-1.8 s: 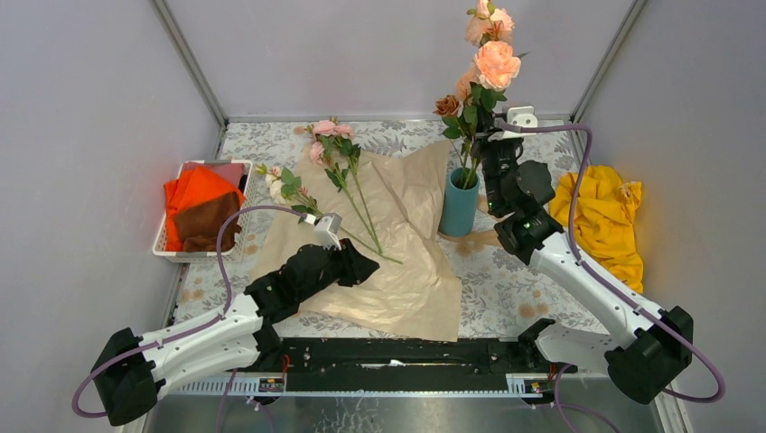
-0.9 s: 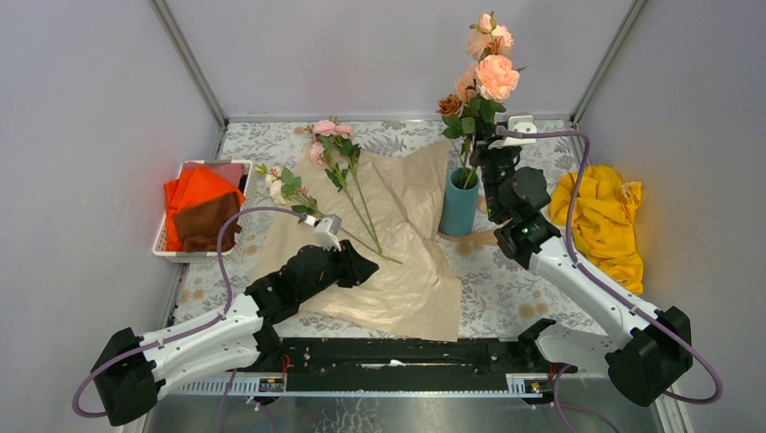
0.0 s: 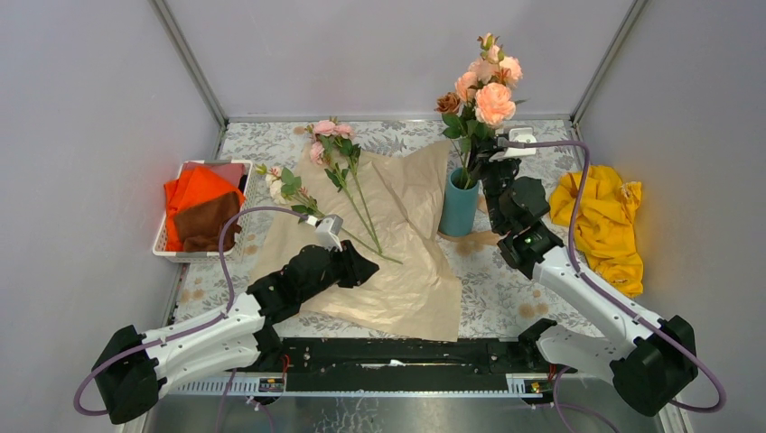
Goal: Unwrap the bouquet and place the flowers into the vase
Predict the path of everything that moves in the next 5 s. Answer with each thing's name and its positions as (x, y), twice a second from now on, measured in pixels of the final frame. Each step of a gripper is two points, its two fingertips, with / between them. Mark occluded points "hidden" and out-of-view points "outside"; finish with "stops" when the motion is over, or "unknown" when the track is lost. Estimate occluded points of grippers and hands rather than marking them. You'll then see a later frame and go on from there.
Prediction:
robot's left gripper: (374, 265)/(378, 265) (373, 266)/(377, 266) (373, 267)/(377, 267) (373, 266)/(378, 266) (354, 255)/(372, 253) (316, 246)/(331, 237) (297, 256)/(311, 245) stops
robot's right gripper: (474, 134)/(484, 133) (463, 142)/(495, 140) (467, 144)/(508, 141) (474, 146)/(514, 141) (446, 152)/(479, 135) (367, 230)/(392, 203) (355, 259)/(380, 238) (350, 260)/(369, 243) (357, 257)/(369, 244) (359, 251)/(369, 242) (364, 252)/(366, 251)

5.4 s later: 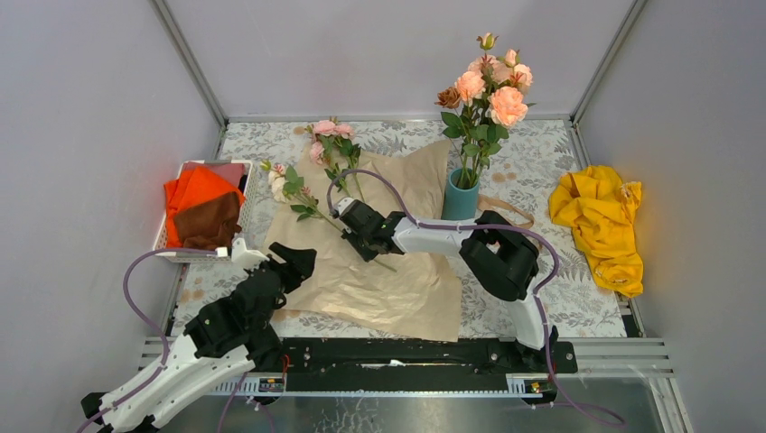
cream white rose stem: (326, 215) (327, 220) (326, 224) (327, 224) (327, 225) (329, 224) (338, 224) (353, 226) (362, 225) (367, 227) (355, 223)
robot's left gripper: (298, 261)/(313, 251) (302, 263)/(319, 252) (318, 257)/(336, 247) (326, 256)/(345, 246) (338, 253)/(347, 248) (350, 246)/(350, 246) (352, 252)/(352, 252) (364, 260)/(364, 260) (369, 262)/(369, 262) stops
robot's right gripper: (365, 252)/(365, 251) (362, 253)/(363, 252) (356, 259)/(357, 258) (354, 262)/(355, 261) (353, 266)/(354, 265) (355, 272)/(355, 271) (366, 257)/(377, 249) (357, 215)/(381, 202) (359, 203)/(381, 193) (359, 207)/(371, 201) (359, 201)/(359, 201)

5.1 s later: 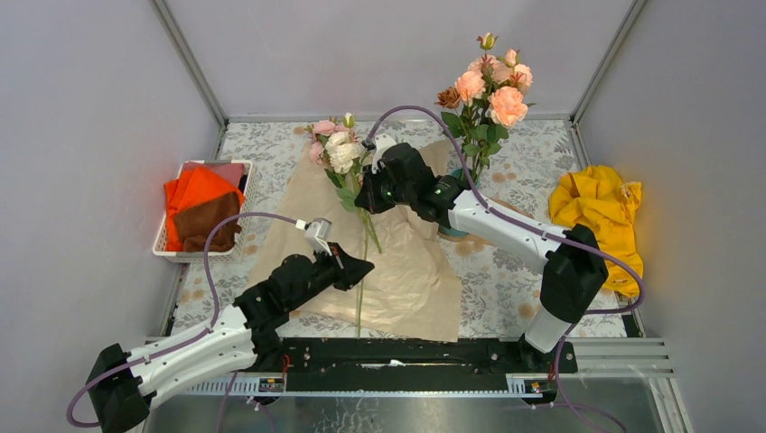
cream white rose stem: (353, 222) (371, 202) (389, 181) (432, 155) (482, 128) (497, 100) (499, 87) (499, 82) (497, 85) (493, 90) (490, 100)
robot's right gripper: (359, 201)/(359, 201) (365, 199)/(365, 199) (378, 179)/(378, 179) (422, 151)/(422, 151) (469, 132)/(469, 132) (487, 110)/(487, 110) (499, 82)/(499, 82) (496, 81)/(496, 81) (488, 89)/(488, 89) (487, 92)/(487, 92) (482, 102)/(482, 102)

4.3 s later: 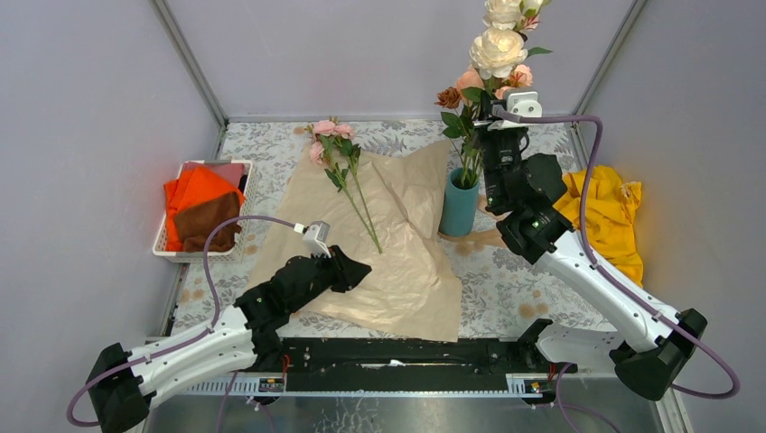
cream white rose stem: (494, 86) (491, 97) (488, 107) (485, 118) (483, 129) (483, 134) (484, 138) (479, 142) (470, 143) (462, 144) (462, 144)
robot's right gripper: (487, 91)/(487, 91) (483, 100)/(483, 100) (478, 112)/(478, 112) (476, 123)/(476, 123) (473, 135)/(473, 135) (472, 139)/(472, 139) (473, 140)/(474, 140) (469, 145)/(471, 145) (458, 153)/(480, 150) (455, 156)/(487, 151) (465, 156)/(506, 151)

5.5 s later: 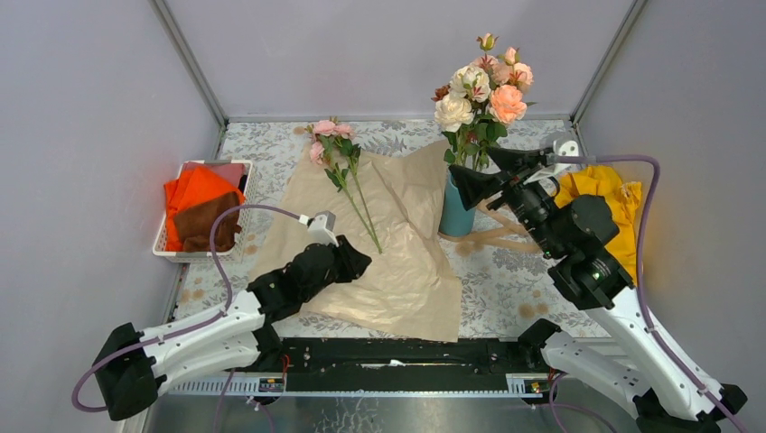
pink rose stem: (342, 185) (342, 185) (342, 185) (342, 185) (342, 185) (342, 185) (342, 186) (339, 187) (331, 191) (325, 198) (323, 208)
robot's left gripper: (365, 258)/(370, 258) (329, 236)/(333, 233) (308, 238)/(312, 235) (304, 241)/(308, 238) (301, 245)/(305, 242) (303, 247)/(307, 244) (304, 249)/(308, 246) (305, 250)/(310, 247) (311, 250)/(316, 247) (318, 251)/(326, 246) (323, 250)/(333, 242)
robot's right gripper: (450, 163)/(484, 147) (411, 195)/(433, 175) (358, 238)/(381, 216) (353, 249)/(374, 233) (346, 234)/(363, 222) (356, 232)/(368, 224) (359, 235)/(368, 229) (364, 231)/(365, 231) (365, 232)/(365, 232) (355, 227)/(355, 227) (360, 237)/(360, 237)

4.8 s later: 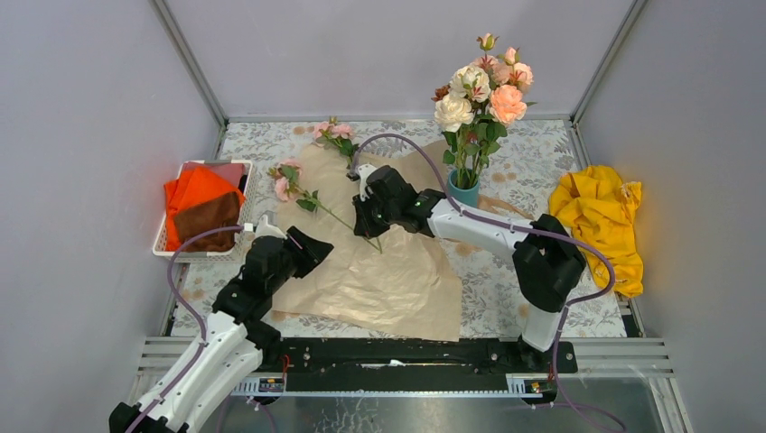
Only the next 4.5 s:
pink rose stem: (322, 205) (325, 214) (322, 225) (317, 234) (322, 226) (318, 229) (323, 228) (334, 236) (343, 246) (339, 245)
robot's left gripper: (323, 252)/(331, 245) (326, 250)/(336, 239) (331, 246)/(340, 235) (333, 249)/(340, 241) (340, 241)/(340, 241) (343, 242)/(343, 242) (351, 250)/(351, 250) (359, 258)/(359, 258) (368, 268)/(368, 268) (371, 270)/(371, 270)
robot's right gripper: (357, 231)/(357, 231) (364, 243)/(364, 243) (361, 261)/(361, 261) (354, 267)/(354, 267) (355, 275)/(355, 275) (355, 261)/(365, 254) (345, 221)/(370, 205) (331, 208)/(355, 193) (337, 204)/(350, 196) (341, 202)/(341, 202)

